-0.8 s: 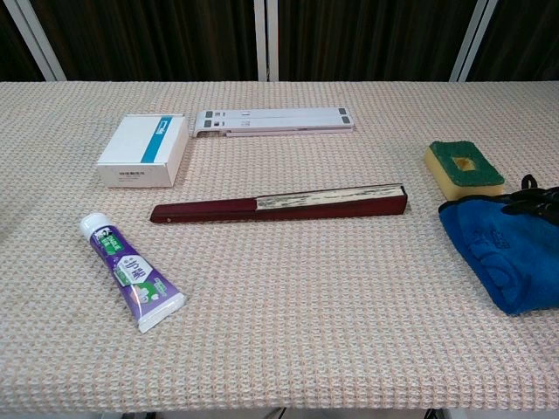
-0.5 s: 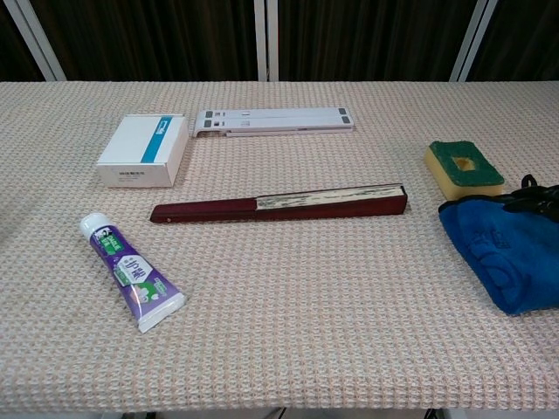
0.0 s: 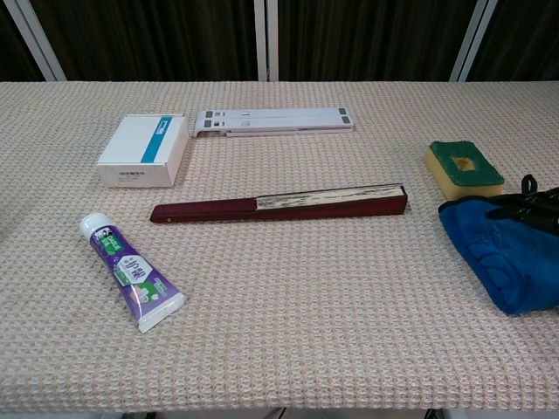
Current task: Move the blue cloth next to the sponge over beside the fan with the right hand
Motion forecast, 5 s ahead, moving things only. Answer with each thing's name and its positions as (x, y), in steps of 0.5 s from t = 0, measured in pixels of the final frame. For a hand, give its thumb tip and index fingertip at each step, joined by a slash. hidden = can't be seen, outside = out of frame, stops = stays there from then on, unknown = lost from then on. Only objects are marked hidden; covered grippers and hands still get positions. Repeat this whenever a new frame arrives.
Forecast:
blue cloth: (510, 251) (508, 247) (506, 235) (509, 211) (478, 144) (413, 63) (329, 47) (295, 98) (299, 144) (305, 154) (307, 158)
green and yellow sponge: (464, 170) (464, 170) (464, 170) (463, 171) (454, 172) (444, 174) stops
right robot hand: (557, 292)/(486, 215) (549, 282)/(493, 221) (540, 257)/(508, 219) (537, 218)/(521, 193) (496, 132)/(482, 112) (422, 32)/(404, 21) (333, 13)/(310, 9) (292, 75)/(269, 60) (301, 140)/(267, 118) (318, 160)/(248, 105) (353, 134)/(287, 67)

